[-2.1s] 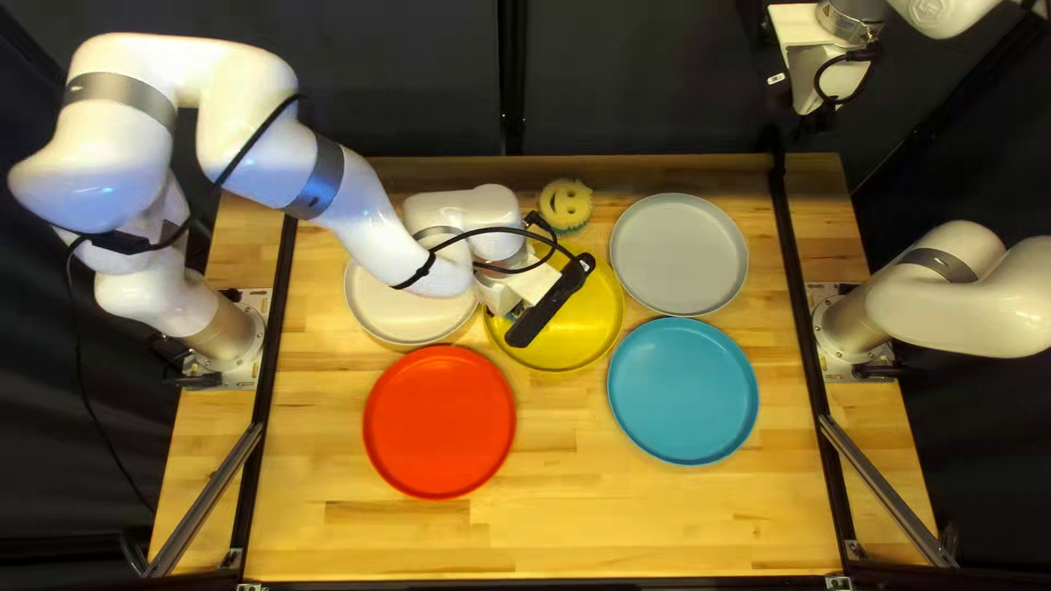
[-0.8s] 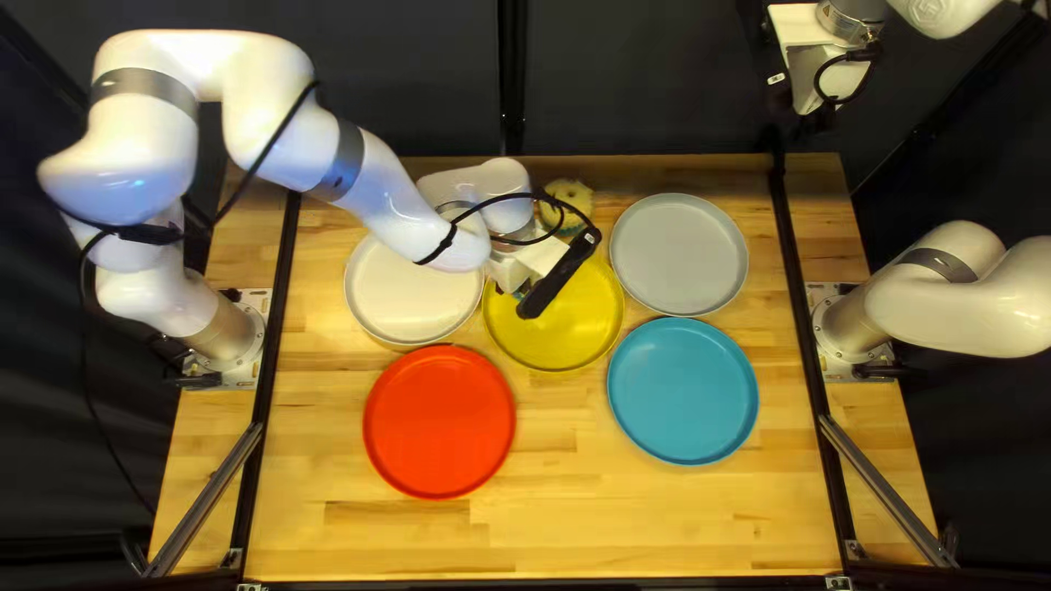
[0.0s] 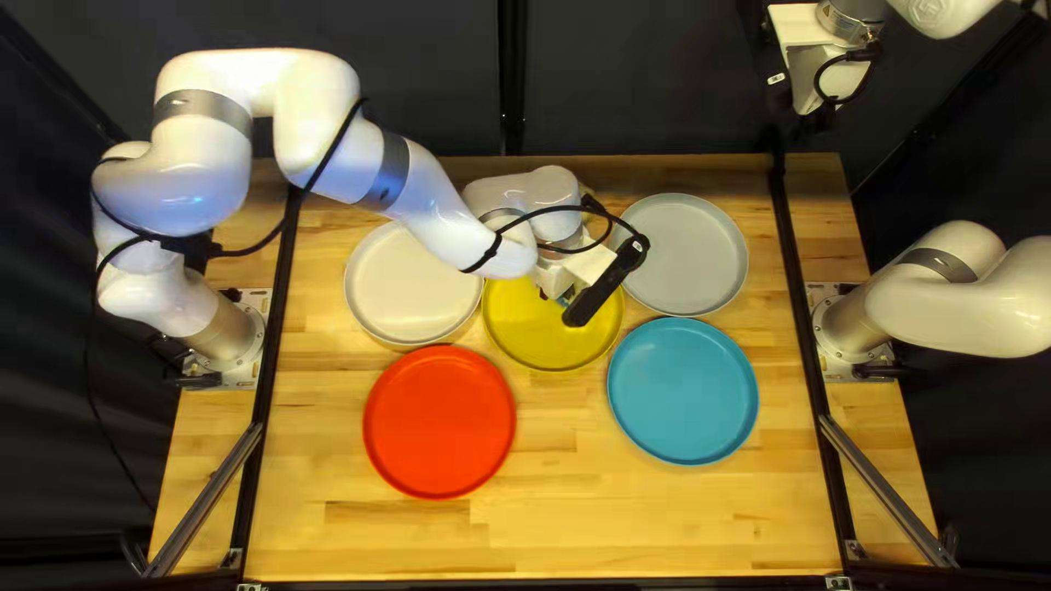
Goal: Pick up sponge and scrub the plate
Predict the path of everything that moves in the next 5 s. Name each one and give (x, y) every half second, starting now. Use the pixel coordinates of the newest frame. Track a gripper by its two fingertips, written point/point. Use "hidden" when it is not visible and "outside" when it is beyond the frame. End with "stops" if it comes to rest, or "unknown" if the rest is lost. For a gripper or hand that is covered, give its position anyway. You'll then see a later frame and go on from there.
yellow and blue sponge: (575, 289) (535, 299) (535, 302) (570, 302) (566, 331) (566, 327) (569, 315) (559, 318) (566, 291) (555, 334) (549, 306)
robot's left gripper: (561, 290)/(561, 290) (521, 299)/(521, 299) (513, 303)/(513, 303) (564, 297)/(564, 297) (557, 329)/(557, 329) (559, 307)/(559, 307) (560, 305)/(560, 305) (546, 325)/(546, 325) (555, 293)/(555, 293) (546, 333)/(546, 333) (537, 301)/(537, 301)

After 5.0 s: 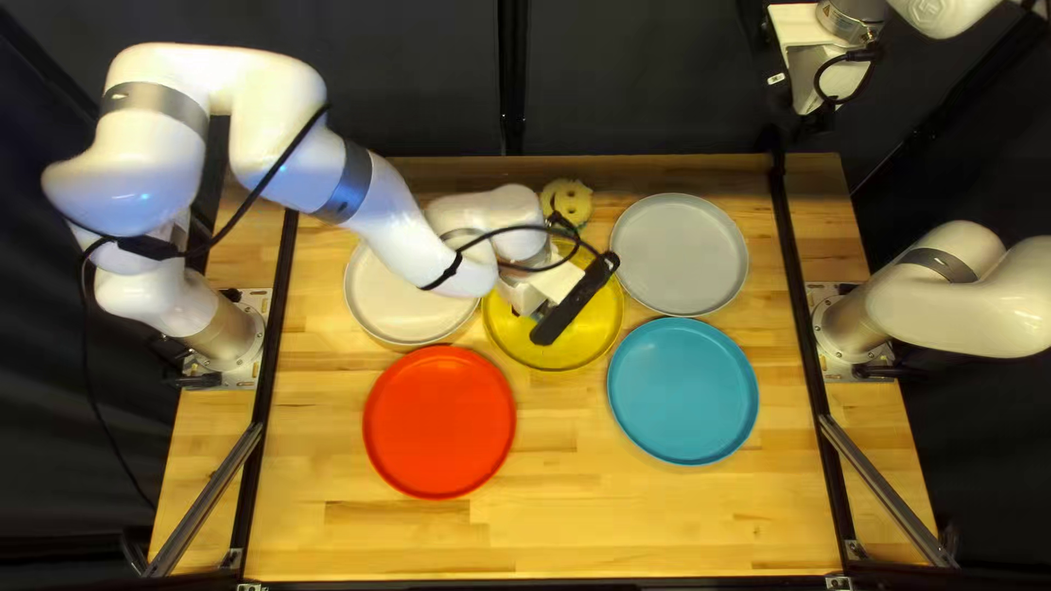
yellow and blue sponge: (549, 307) (549, 297) (542, 327) (534, 299) (528, 312) (520, 330) (505, 302) (446, 305) (425, 311) (423, 313) (417, 317)
robot's left gripper: (537, 307)/(537, 307) (539, 285)/(539, 285) (535, 330)/(535, 330) (522, 300)/(522, 300) (519, 310)/(519, 310) (511, 330)/(511, 330) (502, 296)/(502, 296) (421, 292)/(421, 292) (409, 308)/(409, 308) (417, 308)/(417, 308) (391, 317)/(391, 317)

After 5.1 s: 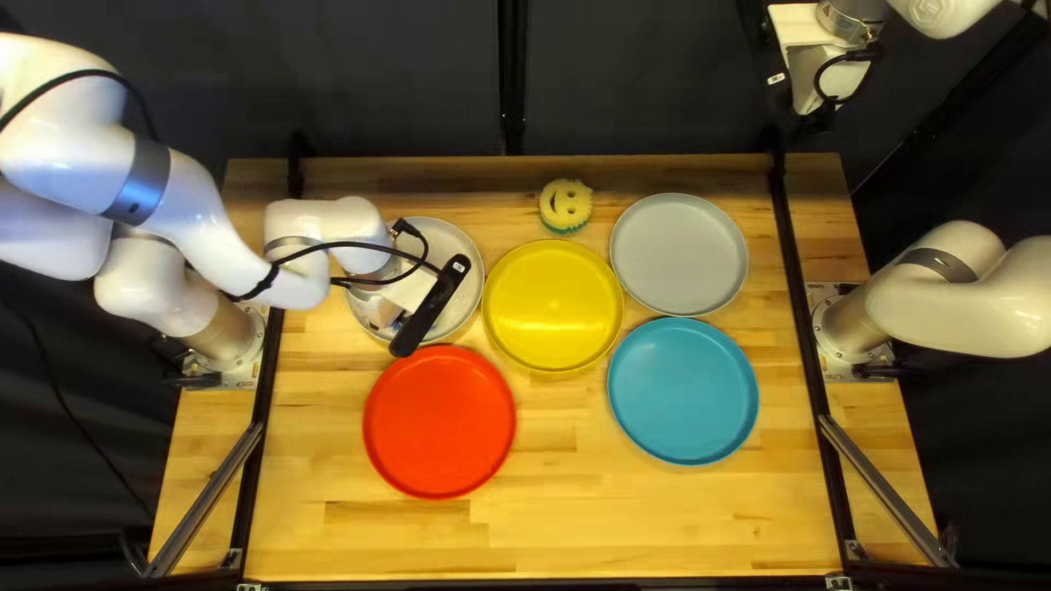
yellow and blue sponge: (415, 318) (416, 317) (418, 314) (421, 310) (425, 305) (441, 297) (461, 287) (433, 295) (401, 297) (441, 286) (453, 280)
robot's left gripper: (398, 316)/(398, 316) (431, 308)/(431, 308) (392, 320)/(392, 320) (418, 313)/(418, 313) (417, 305)/(417, 305) (392, 307)/(392, 307) (445, 289)/(445, 289) (414, 298)/(414, 298) (382, 300)/(382, 300) (429, 285)/(429, 285) (420, 288)/(420, 288)

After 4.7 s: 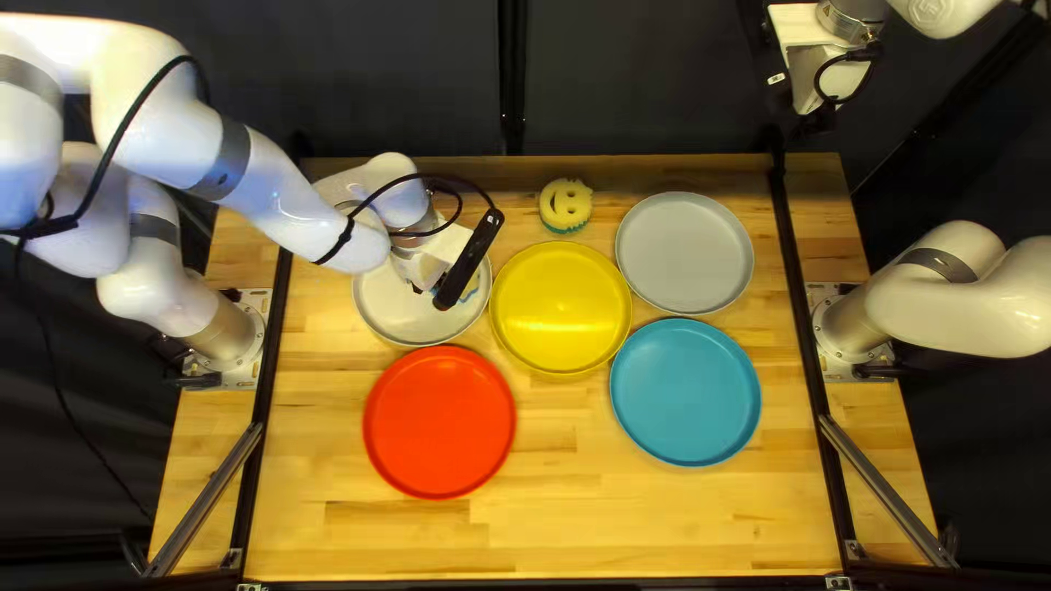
yellow and blue sponge: (458, 281) (448, 279) (438, 277) (436, 269) (424, 263) (421, 257) (436, 265) (446, 290) (447, 287) (444, 277) (442, 267)
robot's left gripper: (439, 284)/(439, 284) (405, 289)/(405, 289) (397, 289)/(397, 289) (430, 267)/(430, 267) (405, 268)/(405, 268) (397, 265)/(397, 265) (429, 258)/(429, 258) (431, 298)/(431, 298) (437, 286)/(437, 286) (436, 284)/(436, 284) (425, 281)/(425, 281)

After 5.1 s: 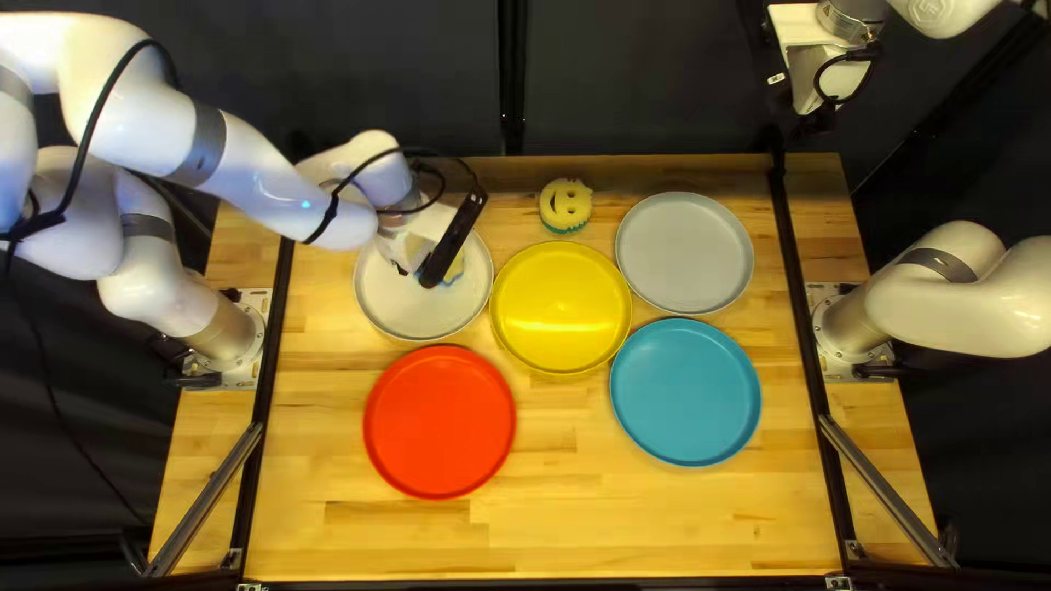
yellow and blue sponge: (442, 264) (432, 262) (424, 291) (430, 265) (429, 273) (417, 279) (411, 281) (411, 294) (407, 285) (407, 285) (416, 305)
robot's left gripper: (424, 268)/(424, 268) (414, 265)/(414, 265) (403, 300)/(403, 300) (406, 267)/(406, 267) (409, 274)/(409, 274) (398, 301)/(398, 301) (390, 272)/(390, 272) (393, 298)/(393, 298) (383, 289)/(383, 289) (387, 286)/(387, 286) (395, 311)/(395, 311)

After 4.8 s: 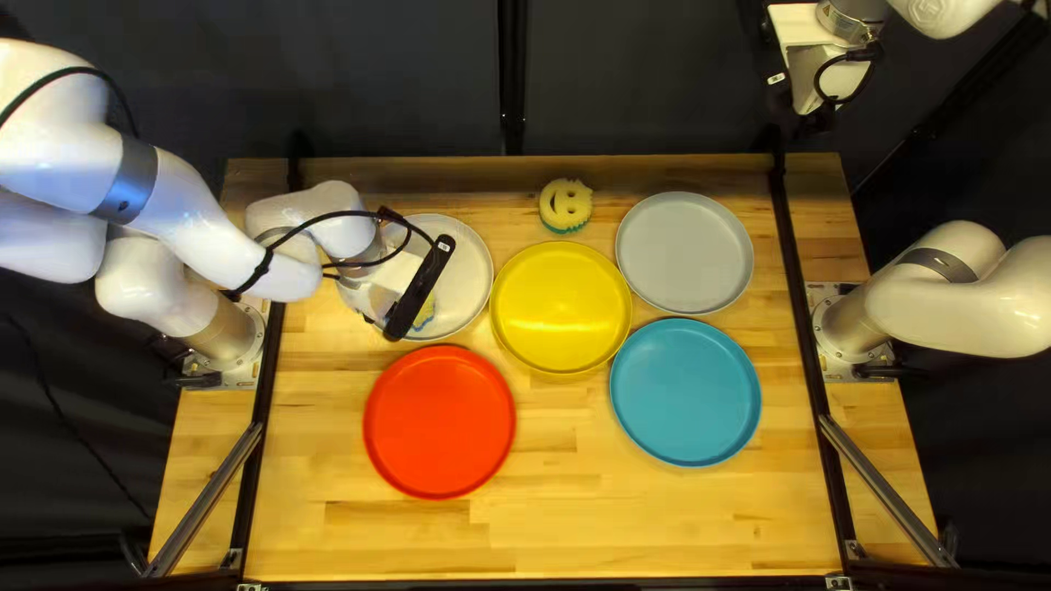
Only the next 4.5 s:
yellow and blue sponge: (414, 309) (419, 298) (424, 288) (425, 294) (429, 280) (437, 268) (437, 289) (442, 277) (446, 278) (424, 302)
robot's left gripper: (393, 312)/(393, 312) (399, 282)/(399, 282) (410, 262)/(410, 262) (407, 302)/(407, 302) (410, 288)/(410, 288) (424, 259)/(424, 259) (414, 300)/(414, 300) (422, 279)/(422, 279) (435, 278)/(435, 278) (401, 310)/(401, 310)

